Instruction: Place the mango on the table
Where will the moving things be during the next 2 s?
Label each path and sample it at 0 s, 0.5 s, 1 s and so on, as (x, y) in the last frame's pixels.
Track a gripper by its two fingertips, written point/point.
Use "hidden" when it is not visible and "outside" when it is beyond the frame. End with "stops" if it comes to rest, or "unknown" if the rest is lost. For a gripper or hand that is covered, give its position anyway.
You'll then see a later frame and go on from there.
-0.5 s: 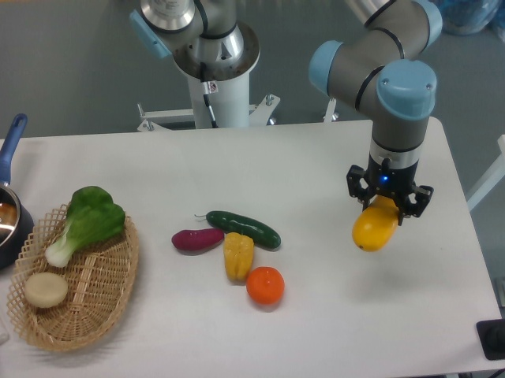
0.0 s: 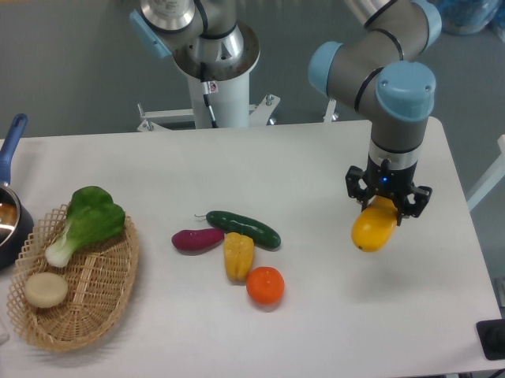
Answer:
yellow mango: (375, 224) (365, 225) (334, 212) (318, 199) (321, 197)
gripper: (390, 219)/(375, 215) (378, 221)/(365, 216) (348, 208)/(336, 202) (340, 199)/(318, 182) (349, 200)/(316, 179)

